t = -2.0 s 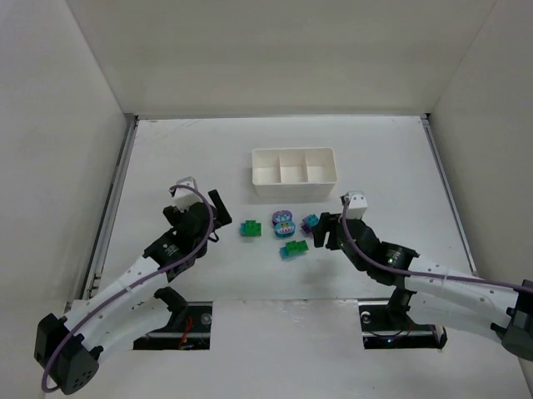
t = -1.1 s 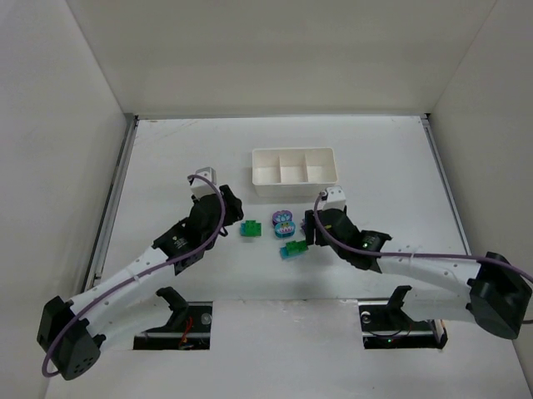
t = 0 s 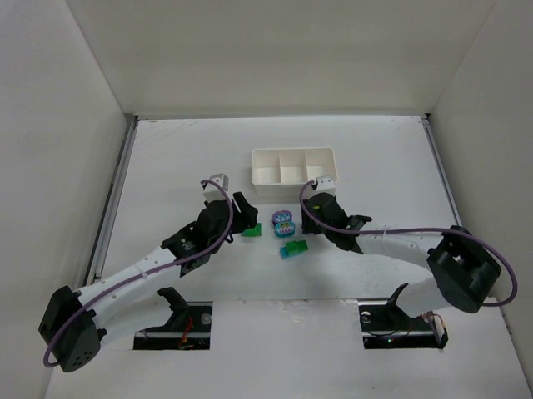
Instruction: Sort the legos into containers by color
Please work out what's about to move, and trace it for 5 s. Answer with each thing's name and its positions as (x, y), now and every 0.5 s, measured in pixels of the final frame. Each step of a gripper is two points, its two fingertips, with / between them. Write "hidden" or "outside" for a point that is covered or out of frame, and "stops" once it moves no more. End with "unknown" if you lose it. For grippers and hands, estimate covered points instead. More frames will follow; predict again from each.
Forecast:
small purple brick: hidden hidden (304, 210) (296, 206) (291, 203) (289, 200) (289, 200) (287, 201) (274, 185) (289, 164) (317, 159)
curved purple brick: hidden hidden (308, 207) (301, 203) (296, 201) (295, 200) (295, 200) (296, 199) (307, 199) (324, 207) (333, 211)
small teal brick: hidden hidden hidden hidden hidden hidden hidden (301, 195) (312, 197) (329, 204) (338, 208)
robot's left gripper: (240, 212)/(256, 209) (240, 212)/(256, 209) (250, 213)/(265, 211) (278, 213)/(292, 212) (283, 211)/(295, 210) (283, 207)/(292, 206) (286, 204)/(291, 203) (281, 204)/(286, 204) (267, 190)/(272, 189) (282, 165)/(288, 164) (313, 160)/(319, 160)
robot's right gripper: (304, 220)/(320, 217) (306, 223)/(318, 221) (308, 206)/(318, 205) (298, 203)/(308, 203) (293, 201)/(302, 201) (291, 200)/(300, 201) (292, 200)/(299, 201) (293, 198)/(300, 199) (305, 197)/(311, 198) (321, 206)/(329, 207) (331, 210)/(339, 212)

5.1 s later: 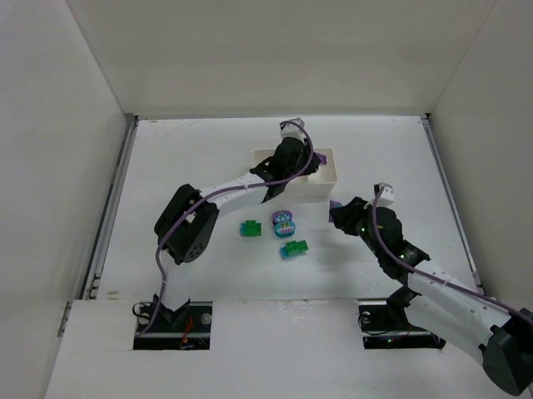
small purple brick: (320, 159) (320, 174) (321, 179) hidden hidden hidden hidden hidden hidden (321, 179) (321, 179)
curved purple brick: (334, 211) (329, 211) (310, 196) (299, 186) (294, 181) (290, 177) (289, 178) (291, 179) (290, 181) (286, 182) (261, 175)
small teal brick: (339, 209) (334, 209) (315, 194) (306, 184) (301, 180) (297, 177) (297, 178) (298, 179) (298, 184) stops
robot's left gripper: (314, 161)/(319, 160) (304, 170)/(317, 168) (284, 199)/(293, 195) (288, 193)/(294, 188) (288, 192)/(294, 187) (288, 189)/(293, 185) (289, 189)/(292, 185) (290, 190)/(293, 187) (289, 191)/(292, 187) (287, 194)/(291, 191) (260, 183)/(263, 180)
robot's right gripper: (331, 209)/(339, 211) (329, 212)/(336, 214) (305, 192)/(311, 195) (295, 182)/(298, 187) (290, 177)/(291, 182) (289, 177)/(289, 182) (288, 178)/(288, 183) (289, 179)/(289, 188) (295, 178)/(295, 187) (294, 182)/(295, 186) (299, 182)/(300, 186)

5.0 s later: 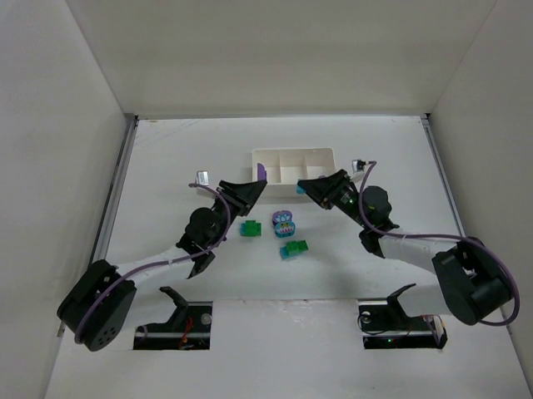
curved purple brick: (261, 174) (254, 185) (252, 194) (274, 186) (316, 160) hidden (326, 176) hidden (326, 176) stops
small teal brick: (301, 187) (289, 173) (276, 172) (274, 176) hidden hidden hidden (274, 176) stops
robot's left gripper: (262, 184)/(265, 181) (254, 198)/(258, 195) (248, 205)/(254, 203) (270, 196)/(277, 194) (316, 168)/(325, 167) (318, 168)/(333, 167) (283, 171)/(290, 170) (248, 215)/(257, 214) (242, 223)/(252, 223) (242, 225)/(252, 225) (248, 233)/(261, 233)
robot's right gripper: (299, 182)/(300, 185) (295, 163)/(300, 165) (264, 169)/(273, 171) (306, 162)/(312, 164) (351, 173)/(356, 177) (350, 173)/(358, 179) (316, 183)/(321, 184) (279, 209)/(301, 205) (268, 215)/(292, 210) (271, 219)/(293, 214) (272, 217)/(289, 213)

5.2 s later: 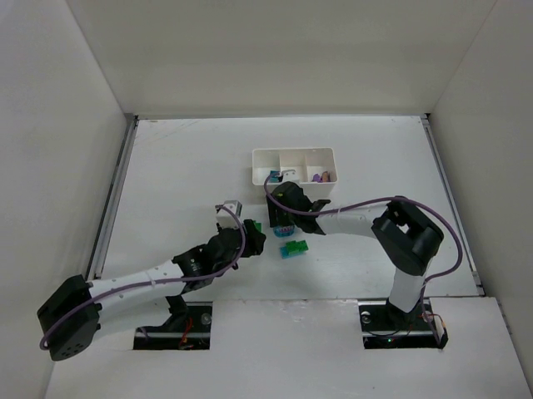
purple oval printed brick: hidden hidden hidden hidden hidden hidden (295, 189) (301, 185) (312, 186) (348, 196) (351, 198)
teal oval printed brick: (284, 229) (282, 217) (282, 211) (283, 210) (285, 211) (281, 214) (274, 219) (268, 217) (267, 210) (295, 183) (317, 163)
robot's left gripper: (249, 234)/(264, 235) (264, 231)/(284, 233) (271, 215)/(290, 213) (275, 209)/(289, 207) (278, 209)/(288, 207) (278, 211)/(286, 211) (270, 216)/(278, 216) (264, 214)/(272, 213) (258, 211)/(266, 210) (290, 178)/(299, 178) (315, 163)/(324, 162)
robot's right gripper: (271, 217)/(289, 213) (269, 199)/(287, 197) (272, 194)/(290, 194) (269, 195)/(285, 196) (271, 194)/(287, 196) (275, 195)/(289, 197) (290, 184)/(304, 187) (296, 180)/(310, 183) (302, 178)/(318, 181) (338, 185)/(353, 191) (340, 184)/(354, 191)

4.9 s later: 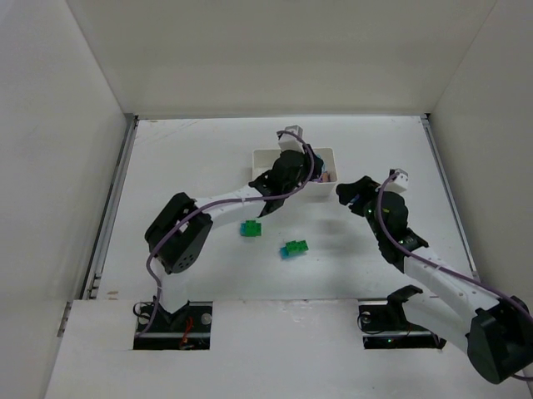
purple oval printed brick: (351, 198) (351, 198) (351, 198) (351, 198) (351, 198) (349, 198) (343, 194) (335, 180) hidden hidden (317, 172)
teal oval printed brick: (316, 164) (321, 162) hidden hidden hidden hidden (295, 174) stops
robot's left gripper: (312, 162)/(321, 161) (319, 162)/(328, 162) (318, 163)/(327, 163) (318, 164)/(327, 164) (295, 159)/(304, 158) (287, 160)/(298, 159) (271, 164)/(288, 163) (220, 195)/(236, 191) (221, 200)/(237, 196) stops
robot's right gripper: (340, 185)/(354, 192) (340, 184)/(355, 192) (340, 185)/(355, 192) (341, 185)/(355, 192) (340, 185)/(355, 192) (338, 186)/(352, 193) (332, 190)/(347, 196) (318, 161)/(335, 166) (314, 152)/(332, 157) (315, 153)/(334, 158) (314, 153)/(336, 158)

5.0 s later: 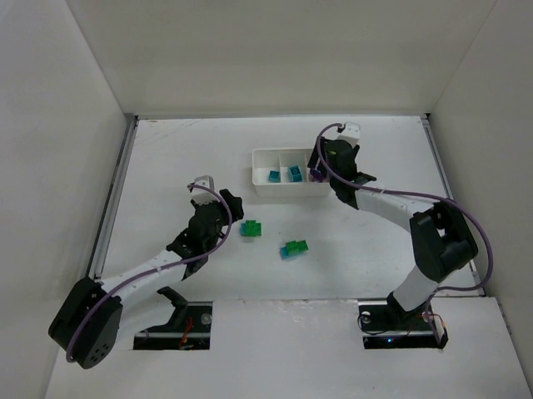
green brick: (252, 229) (252, 229) (252, 229) hidden hidden hidden hidden hidden (267, 210) stops
small teal brick: (244, 229) (244, 229) (244, 229) (244, 229) (244, 229) hidden hidden hidden (258, 212) stops
robot's left gripper: (223, 201)/(239, 197) (225, 204)/(239, 202) (221, 202)/(234, 199) (214, 201)/(227, 197) (213, 202)/(226, 197) (213, 202)/(226, 197) (197, 203)/(209, 195) (216, 210)/(231, 202) (238, 210)/(248, 200) (247, 214)/(254, 207) (250, 212)/(255, 207)
robot's right gripper: (314, 154)/(336, 158) (304, 178)/(311, 178) (264, 228)/(279, 219) (242, 231)/(256, 222) (247, 226)/(256, 221) (244, 226)/(258, 220) (245, 224)/(256, 221) (263, 218)/(273, 214) (262, 211)/(271, 209) stops

